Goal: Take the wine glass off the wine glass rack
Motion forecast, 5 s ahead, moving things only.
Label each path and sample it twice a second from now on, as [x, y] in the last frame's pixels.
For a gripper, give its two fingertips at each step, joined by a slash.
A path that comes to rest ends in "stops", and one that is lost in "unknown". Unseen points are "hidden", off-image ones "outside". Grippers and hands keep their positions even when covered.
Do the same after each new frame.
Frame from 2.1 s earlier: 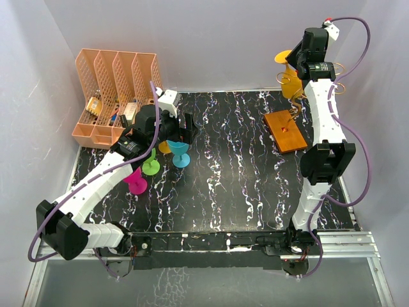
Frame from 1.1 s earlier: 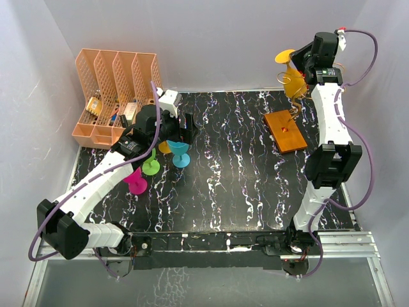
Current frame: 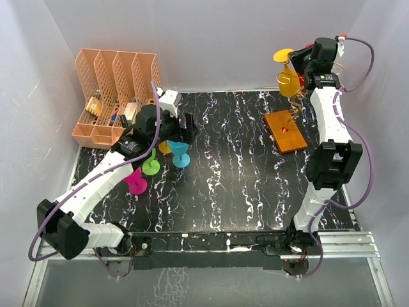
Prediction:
yellow plastic wine glass: [288, 75] [293, 74] [290, 74] [257, 73] [237, 114] [235, 126] [230, 133] [217, 140] [214, 149] [205, 159] [182, 167]
robot's left gripper: [178, 124]/[199, 130] [178, 124]/[199, 130] [178, 124]/[199, 130] [178, 124]/[199, 130] [174, 125]/[196, 131] [162, 130]/[182, 131] [177, 142]/[187, 140] [198, 151]/[195, 148] [196, 150]/[193, 149] [197, 152]/[197, 152] [185, 169]/[186, 169]
robot's right gripper: [291, 54]/[292, 55] [299, 53]/[300, 54] [298, 54]/[298, 56] [265, 55]/[266, 56] [242, 104]/[242, 104] [256, 133]/[256, 133] [252, 125]/[251, 125] [248, 127]/[247, 128] [246, 136]/[245, 136] [236, 144]/[234, 150] [249, 168]/[258, 179]

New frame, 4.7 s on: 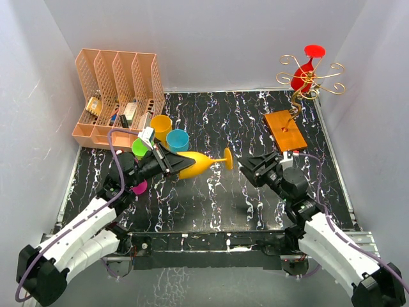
yellow plastic wine glass: [200, 164] [167, 170] [157, 168] [160, 166] [164, 165] stops
robot's left gripper: [195, 160]/[195, 159] [172, 169]/[173, 169] [167, 166]/[167, 166] [170, 164]/[170, 164] [171, 162]/[174, 163] [161, 144]/[181, 146] [170, 111]/[191, 114] [171, 113]/[192, 120] [157, 111]/[181, 117] [151, 112]/[176, 117] [151, 112]/[176, 117]
robot's right gripper: [239, 158]/[241, 167] [256, 157]/[269, 168] [257, 157]/[272, 167] [258, 157]/[273, 167] [259, 157]/[273, 167] [260, 157]/[275, 167] [261, 164]/[276, 174] [257, 168]/[273, 179] [244, 135]/[261, 144] [243, 81]/[267, 88] [299, 44]/[326, 57]

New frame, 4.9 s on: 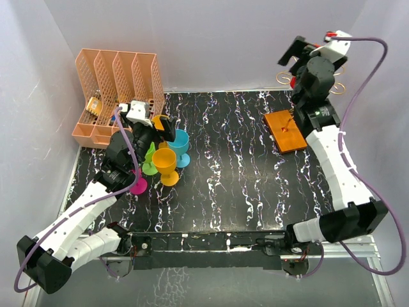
red plastic wine glass: [305, 71] [305, 71] [305, 71] [305, 71] [305, 71] [306, 71] [307, 71] [307, 71] [317, 69] [314, 66] [311, 67]
robot's right gripper: [291, 46]/[319, 58] [323, 46]/[339, 63] [318, 46]/[326, 61] [318, 46]/[322, 56] [319, 47]/[321, 57] [317, 51]/[318, 61] [317, 51]/[318, 58] [316, 54]/[316, 57] [320, 49]/[320, 50] [317, 46]/[318, 47] [320, 49]/[320, 50]

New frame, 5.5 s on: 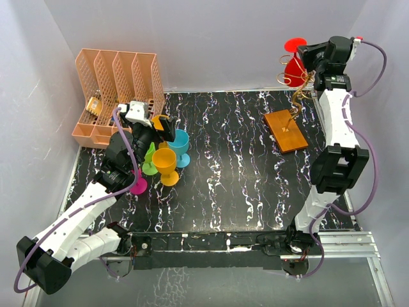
red plastic wine glass: [295, 65] [260, 42] [220, 107] [230, 157] [231, 145] [227, 137] [226, 140] [220, 146] [203, 167] [169, 190] [141, 197]
robot's left gripper: [150, 112]/[175, 116] [150, 112]/[175, 116] [149, 112]/[174, 116] [148, 113]/[174, 116] [162, 130]/[182, 129] [202, 140]/[203, 141] [204, 143]/[197, 145] [202, 145]/[200, 145] [193, 163]/[193, 163] [165, 189]/[166, 189] [147, 189]/[148, 189]
robot's right gripper: [299, 48]/[300, 49] [265, 30]/[266, 31] [224, 106]/[224, 106] [238, 158]/[238, 158] [246, 146]/[246, 146] [258, 133]/[256, 133] [261, 136]/[259, 136] [258, 140]/[256, 141] [248, 151]/[251, 155] [260, 153]/[276, 163] [260, 148]/[278, 158]

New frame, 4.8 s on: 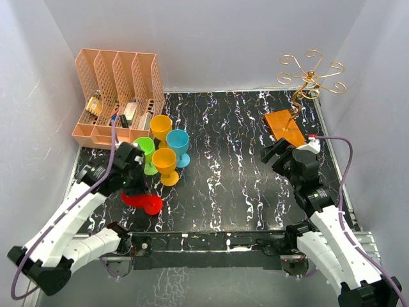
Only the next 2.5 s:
red plastic wine glass: [140, 200] [143, 190] [145, 185] stops
robot's left gripper: [147, 192]/[148, 192] [150, 183]/[151, 183] [154, 179]/[156, 179] [147, 179]/[163, 177] [148, 156]/[170, 153] [138, 114]/[162, 116]
robot's right gripper: [261, 149]/[278, 159] [260, 148]/[277, 156] [262, 147]/[279, 156] [261, 149]/[279, 157] [250, 145]/[270, 146] [270, 115]/[295, 112]

